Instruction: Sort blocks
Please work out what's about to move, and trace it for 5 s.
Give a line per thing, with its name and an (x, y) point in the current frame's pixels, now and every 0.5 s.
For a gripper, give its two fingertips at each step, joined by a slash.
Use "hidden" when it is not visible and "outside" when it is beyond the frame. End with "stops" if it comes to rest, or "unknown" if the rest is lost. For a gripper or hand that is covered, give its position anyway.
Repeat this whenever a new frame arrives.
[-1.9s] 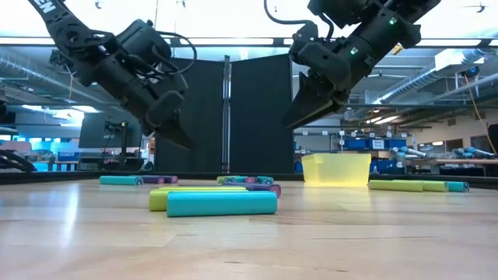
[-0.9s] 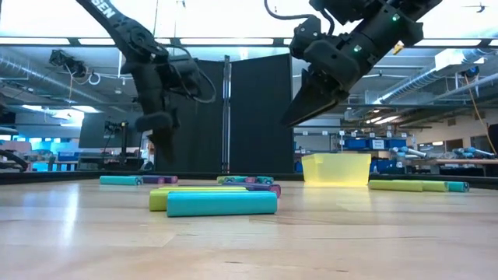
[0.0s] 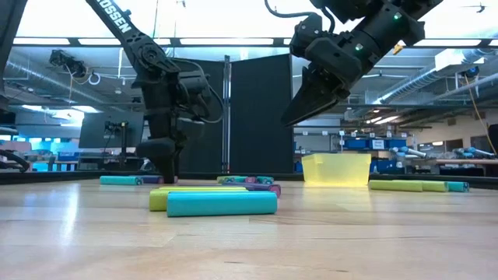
purple marker: (166, 179) (167, 179) (175, 178) (175, 178) (175, 178) (175, 178) (176, 178) (182, 177) (202, 170) (215, 164) (245, 138)
robot's left gripper: (173, 184)/(168, 190) (178, 180)/(176, 182) (183, 178)/(183, 179) (179, 170)/(180, 173) (171, 175)/(173, 179) (168, 184)/(169, 187) (170, 184)/(170, 186) (176, 180)/(176, 182) (199, 172)/(199, 173) (211, 168)/(211, 169) (241, 143)/(243, 145)
robot's right gripper: (284, 122)/(286, 124) (283, 121)/(286, 124) (283, 121)/(286, 124) (284, 122)/(286, 124) (284, 122)/(286, 124) (284, 122)/(286, 125) (299, 135)/(300, 135) (313, 144)/(312, 143) (315, 133)/(315, 134) (296, 118)/(298, 122) (275, 110)/(284, 119)

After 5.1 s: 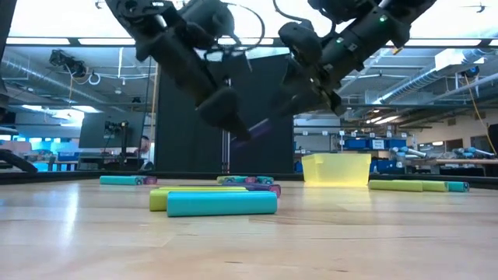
purple marker: (251, 133) (254, 121) (258, 115) (268, 107) (282, 106) (297, 110) (313, 133) (323, 150) (326, 161) hidden hidden
robot's left gripper: (248, 134)/(250, 137) (251, 120)/(253, 124) (254, 116)/(256, 120) (263, 104)/(266, 108) (262, 105)/(265, 108) (256, 110)/(259, 113) (249, 118)/(252, 120) stops
robot's right gripper: (271, 106)/(280, 116) (266, 101)/(275, 112) (274, 98)/(284, 109) (267, 88)/(275, 100) (270, 93)/(273, 98) (305, 96)/(309, 98) (317, 134)/(321, 135) (316, 151)/(321, 151) (318, 159)/(323, 159) (320, 162)/(331, 163) (324, 147)/(334, 147)

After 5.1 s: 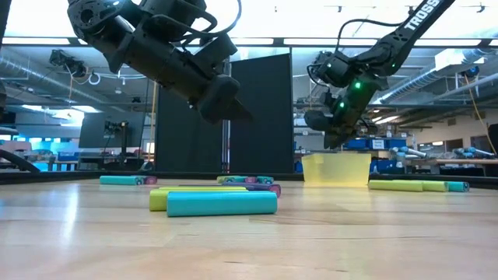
lime green marker: (395, 185) (395, 185) (395, 185) (395, 185) (395, 185) (395, 185) (395, 185) (395, 185) (395, 185) (396, 185) (328, 133)
robot's left gripper: (250, 118)/(253, 120) (250, 118)/(252, 120) (250, 118)/(252, 120) (250, 118)/(252, 120) (259, 120)/(259, 120) (273, 104)/(273, 104) (250, 100)/(250, 100) (245, 102)/(245, 102) stops
robot's right gripper: (325, 148)/(331, 148) (322, 150)/(322, 150) (334, 155)/(334, 155) (324, 153)/(325, 153) (344, 127)/(344, 127) (362, 116)/(362, 116) (361, 112)/(362, 113) (374, 144)/(376, 144) (376, 176)/(382, 174) (377, 191)/(380, 190) (317, 134)/(320, 136)

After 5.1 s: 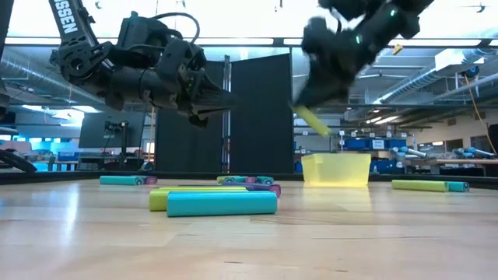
lime green marker: (311, 120) (287, 80) (262, 40) (263, 40) (262, 43) (228, 48) (147, 40) (30, 30) hidden hidden hidden
robot's left gripper: (245, 103)/(245, 103) (259, 72)/(256, 61) (270, 55)/(267, 38) (271, 44)/(269, 35) (271, 45)/(269, 36) (257, 71)/(255, 65) (159, 57)/(146, 48) (11, 56)/outside outside outside outside
robot's right gripper: (294, 106)/(296, 110) (257, 39)/(259, 46) (254, 15)/(255, 24) (254, 13)/(255, 22) (254, 11)/(258, 29) (294, 16)/(298, 28) (299, 64)/(299, 64) (297, 76)/(297, 76) stops

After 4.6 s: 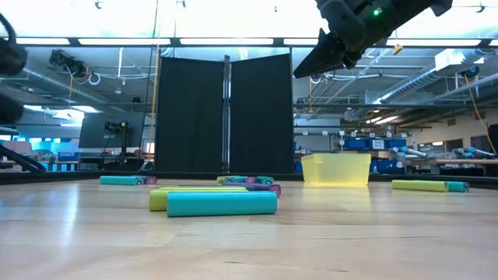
robot's left gripper: outside outside outside (15, 122)/(13, 122) (143, 93)/(143, 92) (196, 115)/(196, 115) (199, 126)/(199, 126) (207, 132)/(207, 132) (216, 125)/(217, 125) (208, 134)/(209, 134) (203, 136)/(204, 136)
robot's right gripper: (296, 76)/(296, 76) (295, 76)/(295, 76) (295, 76)/(295, 76) (295, 76)/(295, 76) (295, 75)/(295, 76) (293, 82)/(293, 82) (280, 110)/(280, 110) (287, 112)/(288, 112) (281, 127)/(283, 128) (275, 135)/(279, 137) (266, 125)/(272, 127)

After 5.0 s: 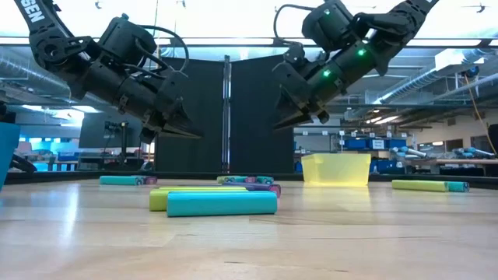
teal marker: (261, 180) (261, 180) (261, 180) (261, 180) (261, 180) (261, 180) (261, 180) (265, 180) (267, 180) (261, 164) (357, 124)
robot's right gripper: (266, 125)/(272, 127) (261, 114)/(267, 118) (264, 118)/(274, 125) (270, 116)/(284, 121) (262, 101)/(275, 107) (259, 149)/(273, 150) (261, 173)/(276, 172) (262, 181)/(276, 180) (266, 183)/(273, 183) (260, 165)/(267, 165) (286, 86)/(290, 90)

